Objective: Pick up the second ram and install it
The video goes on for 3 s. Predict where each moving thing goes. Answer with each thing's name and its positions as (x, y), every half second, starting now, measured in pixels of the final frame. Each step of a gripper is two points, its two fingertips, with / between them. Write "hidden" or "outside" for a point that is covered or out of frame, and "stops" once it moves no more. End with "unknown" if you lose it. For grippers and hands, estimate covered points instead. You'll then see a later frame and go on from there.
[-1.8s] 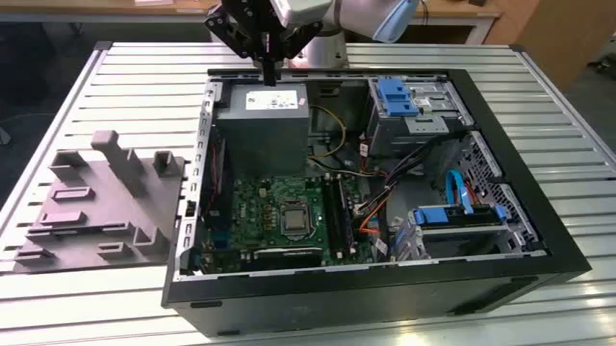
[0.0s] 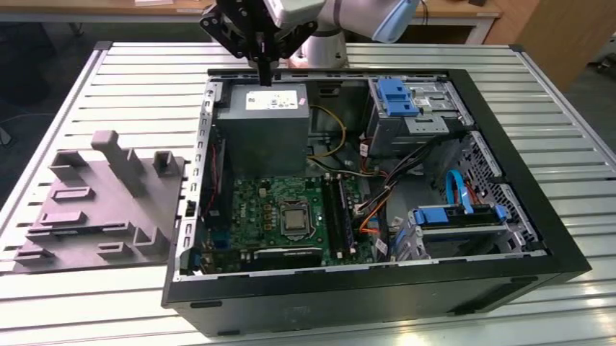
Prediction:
gripper: (269, 89)/(268, 89) (261, 90)/(261, 90) (253, 90)/(253, 90) (245, 90)/(245, 90) (237, 91)/(237, 91) (230, 91)/(230, 91) (224, 91)/(224, 91)

